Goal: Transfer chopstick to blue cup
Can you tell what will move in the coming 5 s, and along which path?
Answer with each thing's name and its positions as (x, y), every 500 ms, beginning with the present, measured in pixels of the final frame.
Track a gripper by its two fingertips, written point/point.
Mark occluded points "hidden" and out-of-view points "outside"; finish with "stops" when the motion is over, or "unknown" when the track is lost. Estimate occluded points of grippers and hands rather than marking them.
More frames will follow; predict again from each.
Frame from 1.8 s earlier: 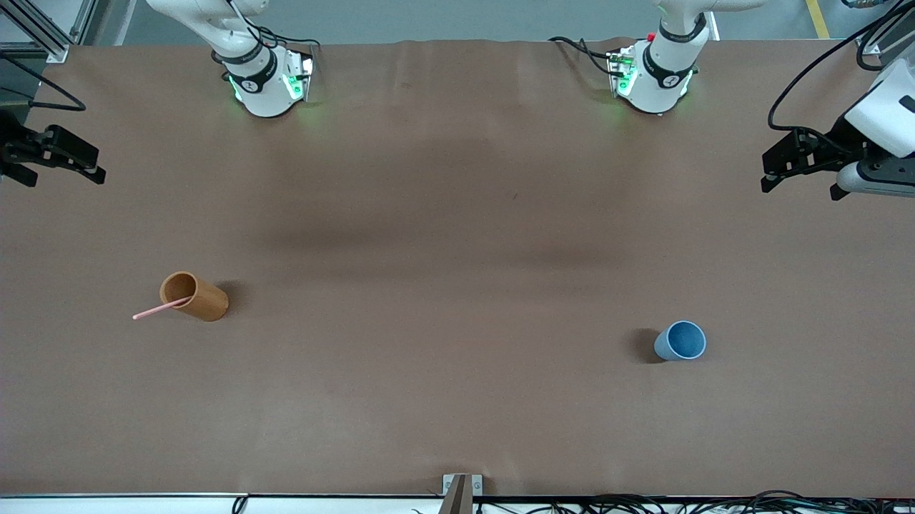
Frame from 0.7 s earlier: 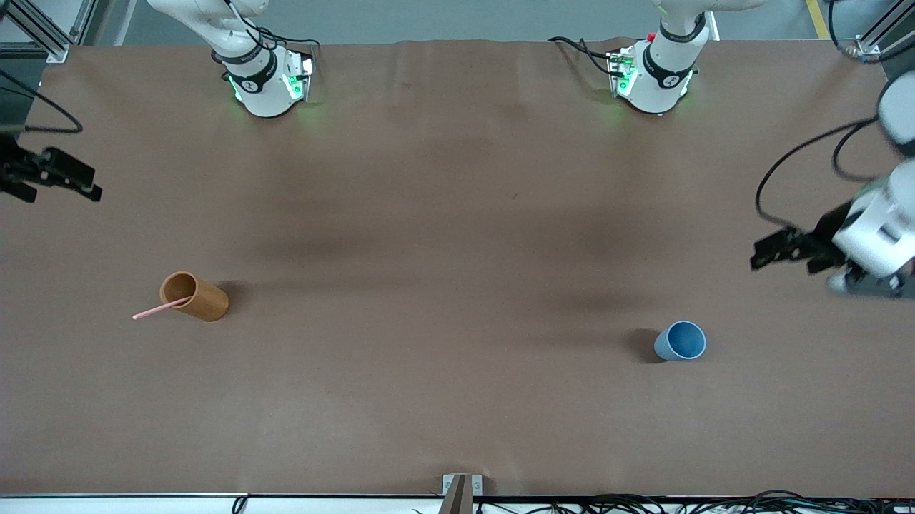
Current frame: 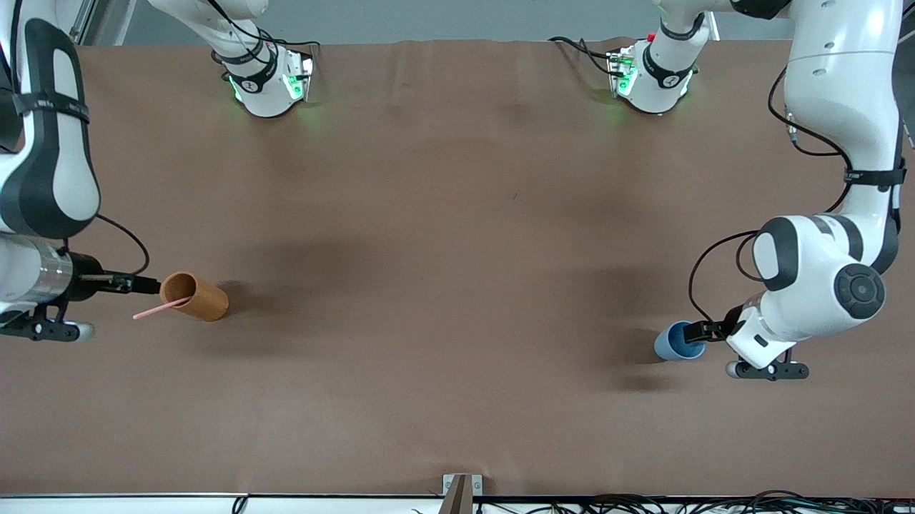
pink chopstick: (174, 303) (174, 303) (174, 303) (174, 303) (163, 268) (150, 230) (137, 191) (124, 206) (115, 221) (185, 229) (342, 237)
blue cup: (681, 341) (681, 341) (675, 345) (603, 337) (561, 320) (523, 303) (486, 285) stops
robot's left gripper: (686, 340)/(727, 340) (679, 344)/(709, 343) (686, 346)/(688, 346) (623, 338)/(625, 337) (528, 301)/(530, 300) (495, 280)/(497, 279) (492, 282)/(499, 279) (512, 292)/(549, 278) (622, 282)/(672, 274) (749, 228)/(810, 233) (759, 180)/(824, 188)
robot's right gripper: (117, 284)/(156, 288) (125, 301)/(154, 308) (130, 310)/(147, 315) (135, 312)/(143, 315) (123, 315)/(128, 317) (75, 259)/(80, 261) (87, 178)/(92, 179) (88, 189)/(94, 190) (59, 205)/(66, 205) (120, 211)/(126, 211) (321, 219)/(327, 219)

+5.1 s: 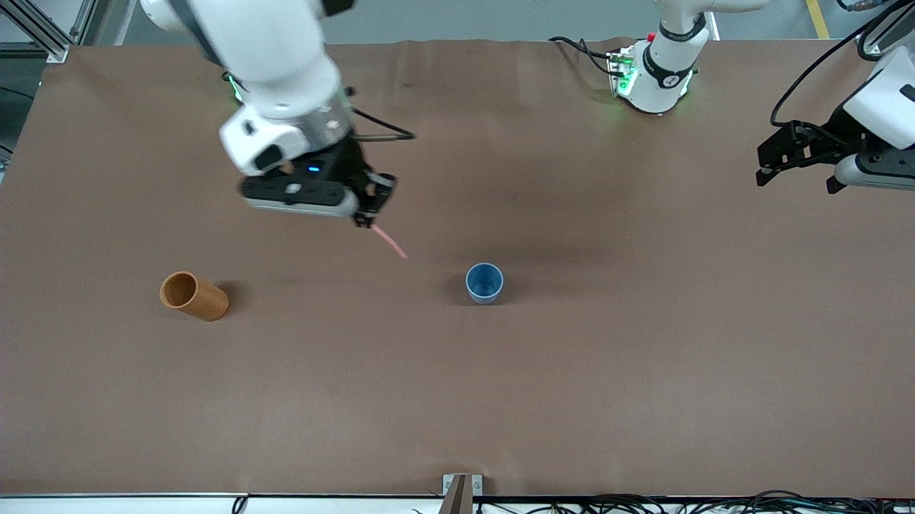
pink chopstick: (387, 238) (474, 233) (486, 255) stops
robot's right gripper: (364, 222)/(370, 222) (470, 216)/(476, 217) (482, 234)/(487, 234) (488, 249)/(493, 249) (486, 256)/(497, 256) (431, 274)/(467, 273) (242, 248)/(304, 243) (82, 229)/(146, 232) (24, 187)/(89, 193) (5, 171)/(74, 174) (15, 164)/(83, 166)

